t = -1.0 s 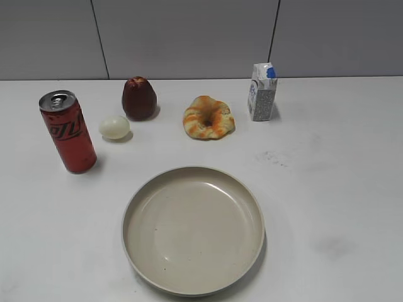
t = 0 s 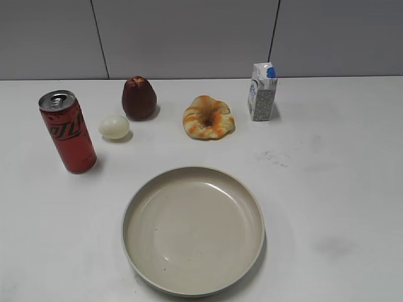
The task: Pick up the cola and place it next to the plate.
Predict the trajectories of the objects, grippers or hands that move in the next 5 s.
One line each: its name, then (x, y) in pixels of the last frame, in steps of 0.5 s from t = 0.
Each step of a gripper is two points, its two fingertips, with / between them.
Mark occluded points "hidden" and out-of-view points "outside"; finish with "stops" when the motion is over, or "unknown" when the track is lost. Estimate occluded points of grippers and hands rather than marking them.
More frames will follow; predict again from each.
red cola can: (68, 131) (68, 131) (68, 131) (88, 129) (120, 124) (153, 119) (174, 124) (180, 130) stops
robot's left gripper: outside outside (36, 79)/(71, 88) (50, 105)/(81, 113) (55, 92)/(81, 98) (134, 74)/(159, 81) (167, 107)/(190, 115) (172, 80)/(202, 89) outside outside outside

